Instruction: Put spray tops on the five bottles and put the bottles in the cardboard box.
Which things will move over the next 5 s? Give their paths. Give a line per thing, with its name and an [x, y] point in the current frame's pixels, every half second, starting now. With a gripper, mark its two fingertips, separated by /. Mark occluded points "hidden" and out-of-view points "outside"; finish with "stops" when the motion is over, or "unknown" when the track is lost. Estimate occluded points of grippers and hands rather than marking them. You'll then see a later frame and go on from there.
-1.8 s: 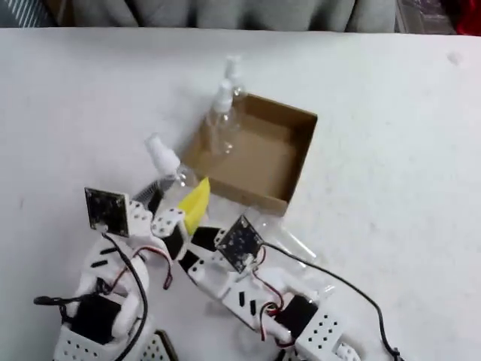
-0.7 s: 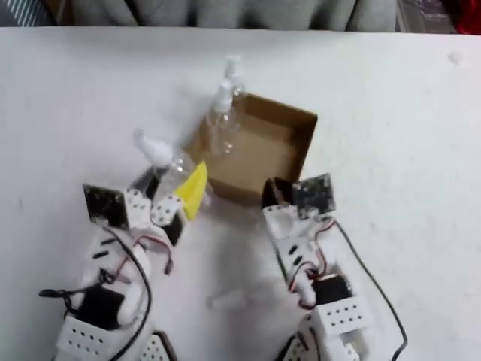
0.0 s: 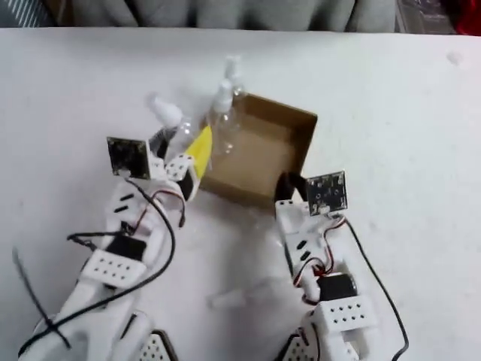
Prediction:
clear bottle with white spray top: [180, 135] [189, 126] [195, 132] [199, 137] [206, 144] [211, 147] stops
left gripper: [170, 126]/[210, 125] [181, 119]/[216, 118] [186, 124]/[219, 124] [191, 131]/[222, 132] [196, 139]/[228, 141] [195, 145]/[240, 152] [195, 150]/[253, 163] [190, 162]/[247, 179] [183, 174]/[240, 195] [173, 189]/[230, 211] [165, 207]/[216, 226]
right gripper: [283, 172]/[289, 171] [283, 172]/[289, 171] [283, 172]/[289, 171] [283, 172]/[289, 171] [283, 172]/[289, 171] [283, 172]/[289, 171] [283, 172]/[289, 171] [283, 173]/[289, 172] [283, 173]/[289, 172] [287, 174]/[294, 173] [312, 177]/[319, 174]

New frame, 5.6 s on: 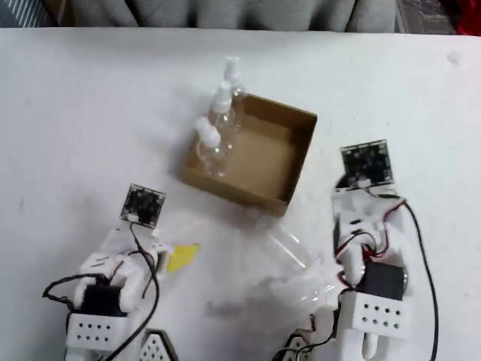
left gripper: [154, 228]/[200, 244] [154, 228]/[187, 238] [147, 224]/[173, 231] [136, 219]/[160, 224] [125, 213]/[147, 217] [120, 211]/[140, 213] [107, 208]/[128, 212] [74, 198]/[91, 196] [41, 196]/[54, 188] stops
right gripper: [340, 180]/[349, 177] [350, 211]/[358, 210] [350, 226]/[359, 226] [345, 231]/[354, 230] [340, 236]/[349, 234] [342, 231]/[351, 230] [300, 240]/[309, 233] [249, 294]/[252, 279] [234, 316]/[232, 294] [232, 310]/[231, 300] [228, 305]/[227, 296]

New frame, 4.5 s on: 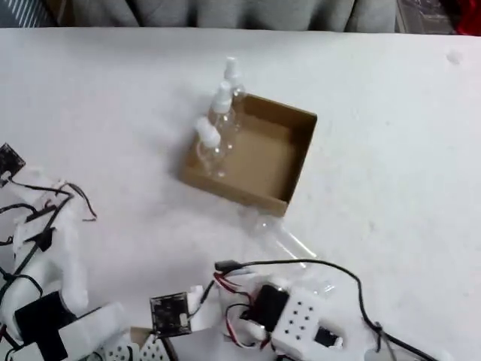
right gripper: [232, 310]/[231, 300] [228, 305]/[227, 296] [192, 256]/[196, 248] [153, 225]/[160, 218] [138, 221]/[148, 212] [147, 228]/[167, 210] [192, 265]/[206, 241] [246, 306]/[248, 280] [253, 305]/[253, 279] [259, 299]/[258, 281] [263, 292]/[262, 283]

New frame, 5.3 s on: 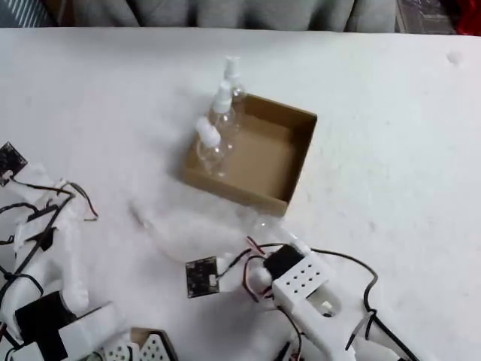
clear open bottle: [283, 243] [283, 243] [283, 243] [283, 243] [283, 243] [283, 243] [283, 243] [284, 244] [289, 249] [320, 251] [352, 242]
clear open bottle: [282, 311] [282, 311] [280, 306] [280, 305] [280, 304] [280, 299] stops
right gripper: [263, 291]/[262, 281] [222, 259]/[227, 251] [163, 214]/[170, 207] [157, 212]/[169, 201] [189, 207]/[207, 194] [284, 217]/[304, 203] [289, 246]/[311, 226] [279, 262]/[301, 238] [285, 264]/[305, 241] [322, 267]/[339, 243] [348, 256]/[369, 235]

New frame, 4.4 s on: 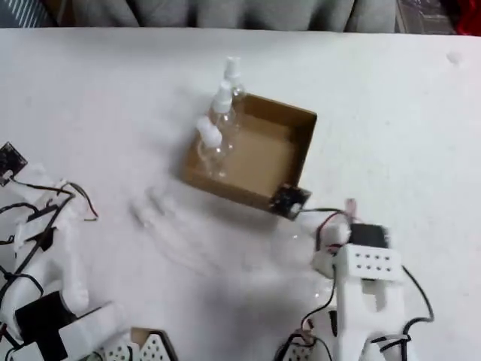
clear open bottle: [314, 253] [346, 244] [377, 234] [394, 231] [389, 240] stops
clear open bottle: [280, 298] [280, 298] [280, 298] [280, 298] [280, 298] [280, 298] [280, 298] [280, 298] [290, 287] [345, 261] [396, 243]
right gripper: [316, 269]/[333, 244] [342, 259]/[363, 237] [368, 248]/[393, 229] [382, 242]/[411, 224] [377, 242]/[412, 225] [348, 259]/[379, 237] [305, 294]/[318, 259] [288, 311]/[285, 275] [294, 302]/[292, 271] [341, 275]/[346, 245] [392, 258]/[401, 228]

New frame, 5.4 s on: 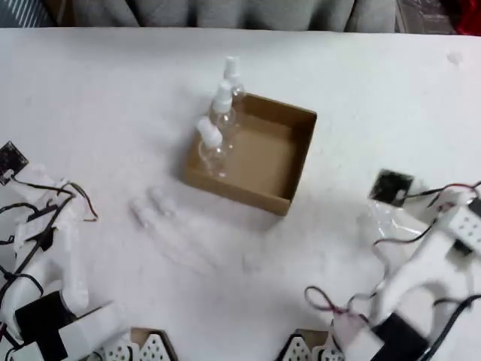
clear open bottle: [387, 240] [368, 247] stops
clear open bottle: [432, 232] [449, 224] [449, 224] [451, 220] [451, 220] [451, 220] [450, 220] [445, 218] hidden hidden hidden
right gripper: [428, 247]/[440, 218] [446, 239]/[458, 211] [446, 241]/[459, 208] [472, 221]/[479, 203] [470, 216]/[479, 211] [465, 212]/[479, 220] [452, 210]/[477, 232] [442, 202]/[460, 233] [430, 201]/[451, 226] [418, 200]/[442, 219] [408, 199]/[435, 213]

